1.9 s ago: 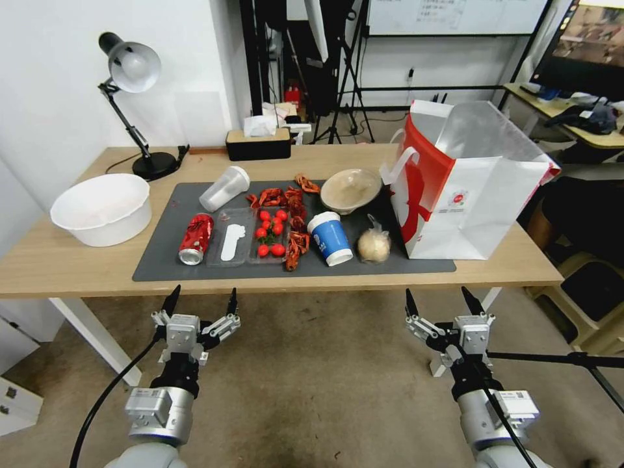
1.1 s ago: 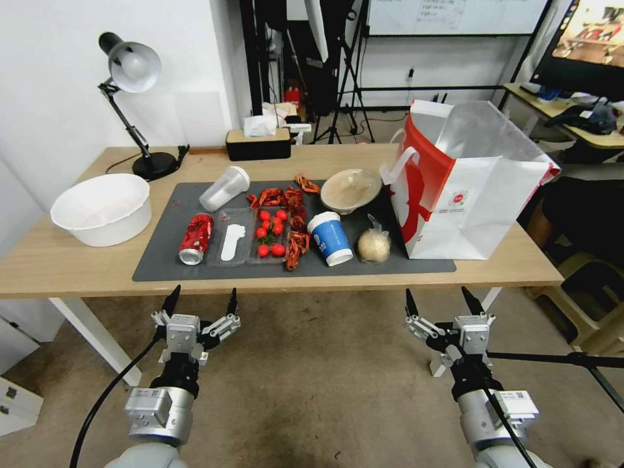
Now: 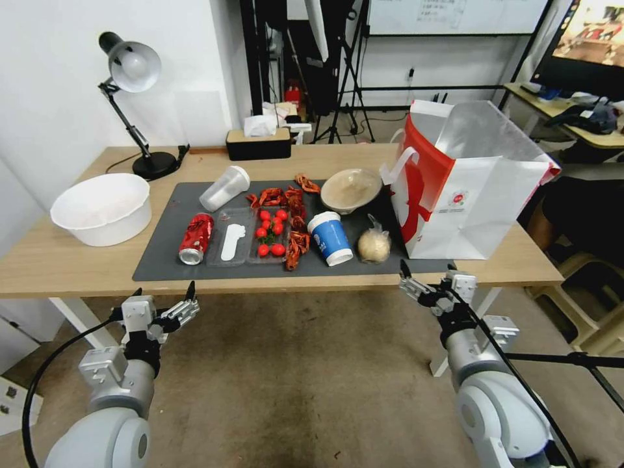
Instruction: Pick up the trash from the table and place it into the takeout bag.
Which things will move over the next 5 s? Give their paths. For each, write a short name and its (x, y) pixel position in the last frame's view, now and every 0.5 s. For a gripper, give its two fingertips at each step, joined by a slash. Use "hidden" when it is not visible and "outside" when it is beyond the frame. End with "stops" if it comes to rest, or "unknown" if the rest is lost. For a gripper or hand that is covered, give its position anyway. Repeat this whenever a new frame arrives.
plastic-wrapped bun: (373, 244) (373, 244) (373, 244) (372, 240) (374, 227) (384, 175) (450, 139) (489, 120) (487, 124) hidden hidden
robot's left gripper: (144, 288)/(193, 282) (141, 288)/(191, 281) (129, 288)/(181, 280) (128, 288)/(180, 280) (131, 288)/(182, 281) stops
robot's right gripper: (447, 262)/(402, 258) (416, 245)/(374, 245) (393, 246)/(356, 244) (381, 247)/(364, 246) (371, 232)/(369, 232) (398, 155)/(395, 155) (482, 112)/(479, 111) (491, 130)/(483, 126) (512, 134)/(477, 119) (505, 89)/(466, 66) (435, 142)/(384, 153)

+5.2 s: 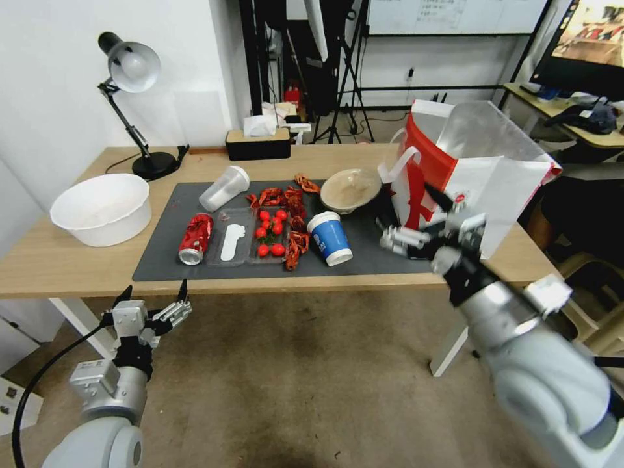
blue paper cup with white lid: (330, 238) (330, 238) (330, 238) (330, 238) (330, 238) (328, 237) (329, 235) (339, 215) (406, 136) (490, 76) (486, 118)
robot's left gripper: (134, 286)/(186, 280) (133, 286)/(184, 281) (128, 286)/(180, 280) (127, 285)/(179, 280) (126, 286)/(178, 280) (117, 288)/(170, 282) (117, 289)/(170, 282) (119, 289)/(171, 282) (125, 288)/(177, 282) stops
robot's right gripper: (426, 185)/(374, 201) (436, 263)/(385, 270) (425, 298)/(378, 302) (422, 283)/(375, 286) (376, 241)/(336, 242) (350, 239)/(316, 238) (337, 243)/(322, 242) (340, 227)/(338, 227) (409, 119)/(407, 119) (501, 96)/(499, 95) (507, 117)/(485, 111)

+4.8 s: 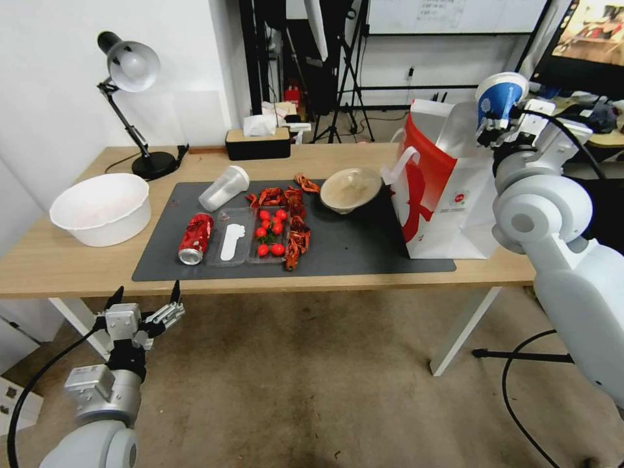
blue paper cup with white lid: (499, 101) (472, 135) hidden hidden hidden hidden hidden hidden hidden hidden hidden
robot's right gripper: (502, 115)/(490, 112) (521, 111)/(481, 99) (487, 70)/(440, 61) (418, 154)/(367, 177) (423, 224)/(372, 241) (429, 286)/(380, 292) (426, 282)/(379, 284) (369, 240)/(334, 228) (361, 217)/(333, 198) (361, 213)/(335, 193) (356, 209)/(340, 197)

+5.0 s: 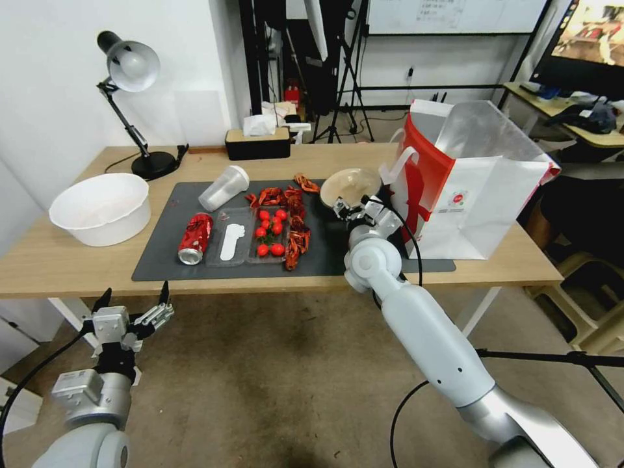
beige paper bowl: (350, 190) (334, 188) (337, 170) (333, 112) (392, 106) (451, 101) (479, 119) hidden hidden hidden hidden
robot's left gripper: (114, 289)/(167, 282) (115, 288)/(168, 282) (118, 288)/(171, 282) (119, 288)/(172, 282) (120, 288)/(173, 282) (129, 288)/(181, 282) stops
robot's right gripper: (356, 209)/(340, 197) (350, 203)/(349, 203) (353, 181)/(353, 181) (355, 128)/(355, 128) (467, 58)/(467, 58) (527, 88)/(526, 88) (526, 106)/(513, 106) (541, 114)/(493, 112) (527, 52)/(472, 42) (424, 154)/(372, 175) (442, 258)/(388, 266)

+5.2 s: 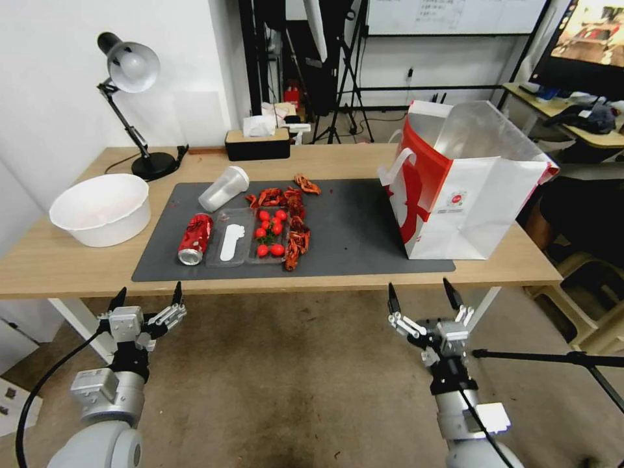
red soda can: (195, 239) (195, 239) (195, 239) (195, 239) (195, 239) (193, 238) (221, 221) (294, 178) (368, 135) (425, 123) (483, 111)
robot's left gripper: (129, 288)/(180, 282) (129, 288)/(180, 283) (141, 278)/(191, 275) (166, 265)/(208, 262) (171, 248)/(211, 246) (180, 250)/(205, 249) (181, 232)/(203, 233) (260, 177)/(279, 187) (346, 144)/(363, 157) (411, 118)/(430, 131) (459, 115)/(479, 129)
robot's right gripper: (444, 280)/(392, 285) (440, 296)/(390, 299) (439, 296)/(390, 299) (440, 292)/(390, 295) (441, 291)/(391, 293) (440, 292)/(391, 294) (441, 291)/(391, 293) (445, 288)/(395, 289) (445, 283)/(395, 285) stops

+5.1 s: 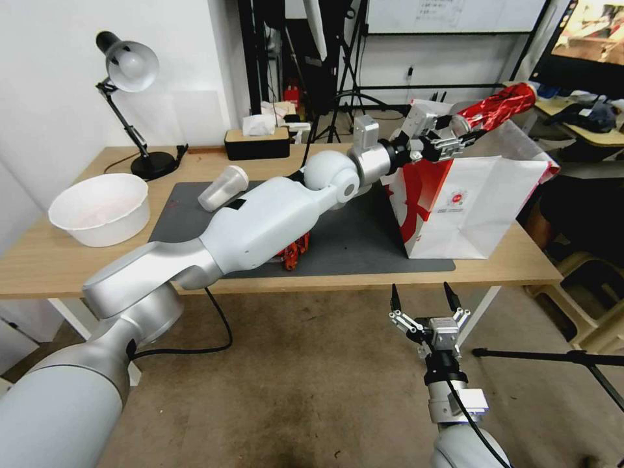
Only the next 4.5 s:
robot's left gripper: (462, 118)/(482, 131) (444, 102)/(482, 124) (351, 95)/(386, 112) (264, 144)/(298, 162) (207, 187)/(247, 200) (137, 224)/(186, 228) (127, 262)/(177, 262) (127, 274)/(177, 273) (165, 227)/(209, 234) (189, 199)/(225, 209)

